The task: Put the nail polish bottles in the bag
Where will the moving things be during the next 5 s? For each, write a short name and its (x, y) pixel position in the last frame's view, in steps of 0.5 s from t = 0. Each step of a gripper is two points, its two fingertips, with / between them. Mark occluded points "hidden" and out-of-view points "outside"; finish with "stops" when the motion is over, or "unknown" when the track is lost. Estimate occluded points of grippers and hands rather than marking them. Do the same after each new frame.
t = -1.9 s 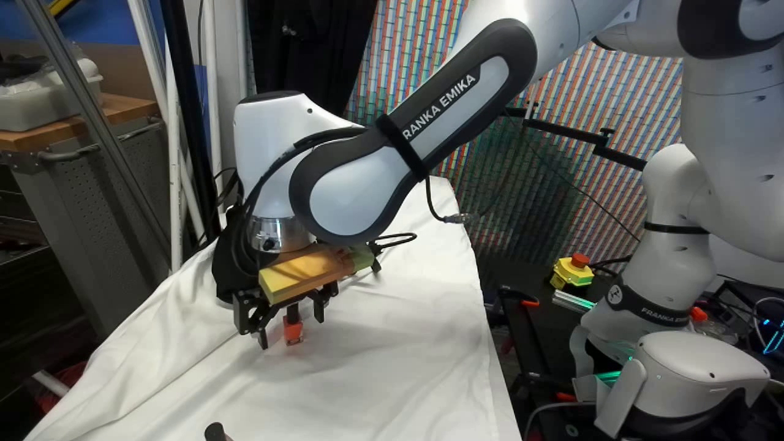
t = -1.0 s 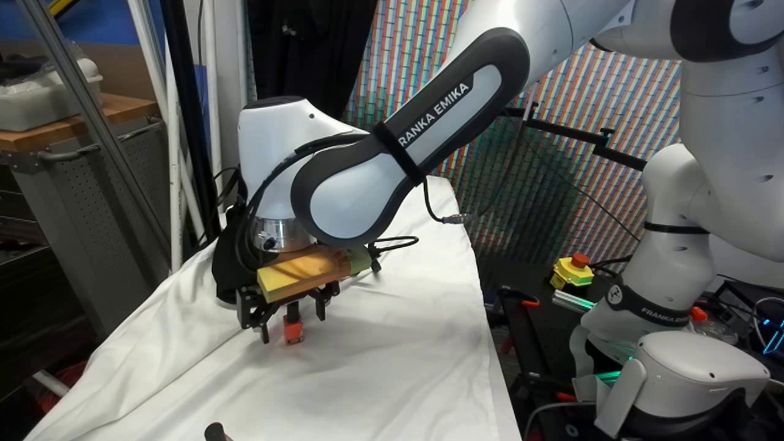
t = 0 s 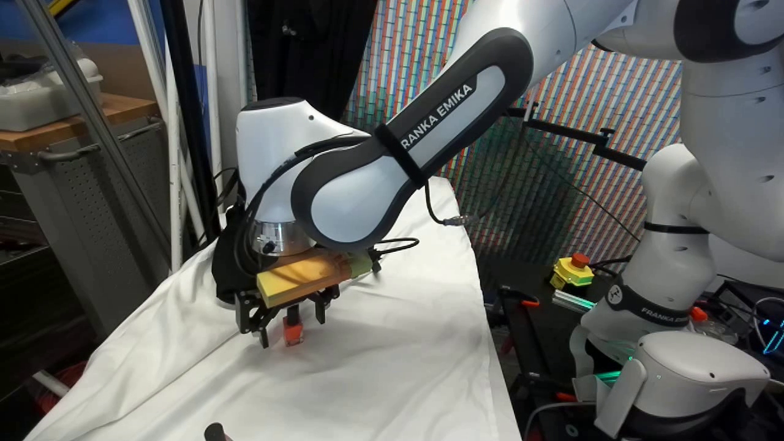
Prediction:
red nail polish bottle: (293, 326) (293, 326) (292, 328) (302, 318) (328, 274) (347, 224) (339, 191) (315, 196) (307, 203) (300, 211) (295, 217)
gripper: (318, 320)/(267, 342) (311, 331)/(274, 348) (304, 341)/(282, 352) (314, 332)/(293, 343) (337, 287)/(319, 297) (352, 237)/(336, 245) (340, 201)/(324, 206) (319, 205)/(303, 210) (306, 208)/(288, 214) (308, 202)/(273, 214) (321, 199)/(287, 216)

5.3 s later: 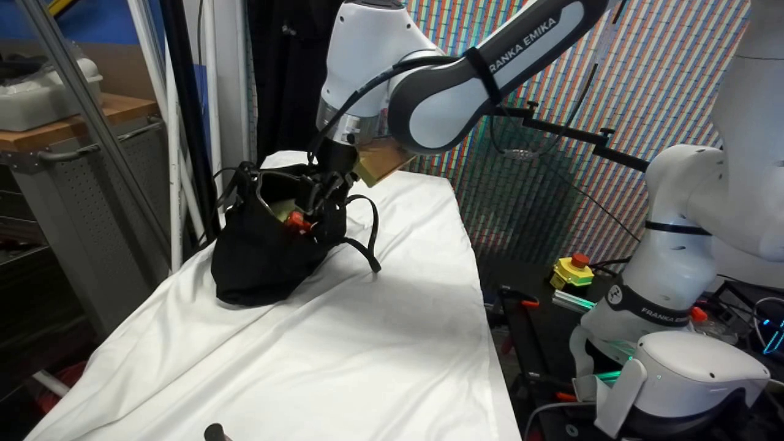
gripper: (339, 200)/(310, 220) (376, 213)/(360, 241) (395, 239)/(389, 278) (406, 280)/(409, 331) (400, 312)/(404, 370) (396, 363)/(395, 434) (395, 403)/outside (397, 440)/outside outside outside outside

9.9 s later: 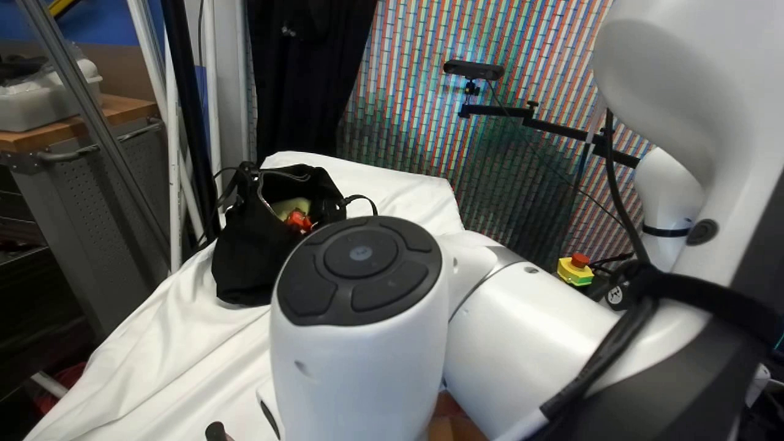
silver-grey nail polish bottle: hidden hidden (311, 366) (310, 268) (307, 217) (306, 195) (297, 194) (289, 197) hidden hidden hidden
gripper: outside outside (314, 356)/(303, 383) (308, 264)/(295, 282) (309, 215)/(295, 226) (307, 196)/(292, 205) (297, 199)/(283, 207) (292, 197)/(272, 209) (298, 188)/(263, 208) (299, 192)/(270, 211) (307, 218)/(297, 228)

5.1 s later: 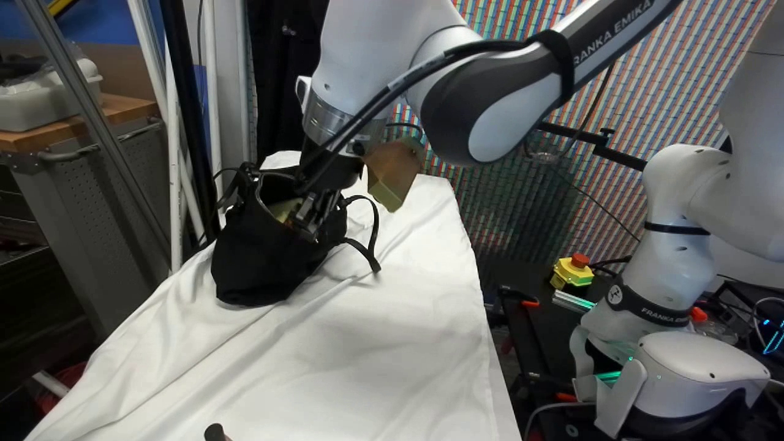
gripper: (310, 233)/(304, 241) (320, 302)/(318, 309) (316, 345)/(315, 355) (303, 352)/(296, 398) (280, 367)/(256, 439) (266, 398)/outside (253, 420)/outside (248, 423)/outside stops

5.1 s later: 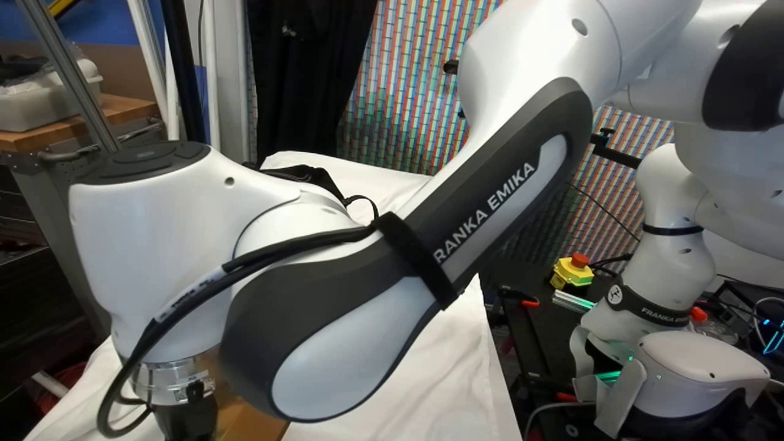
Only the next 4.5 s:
pink nail polish bottle: hidden hidden hidden hidden hidden (243, 324) (266, 255) (282, 208) (290, 186) (293, 184)
gripper: (246, 422)/outside (242, 423)/outside (228, 438)/outside (233, 424)/outside (235, 387)/(214, 417) (250, 320)/(230, 343) (273, 255)/(254, 271) (285, 207)/(267, 218) (294, 187)/(276, 195) (297, 189)/(279, 197)

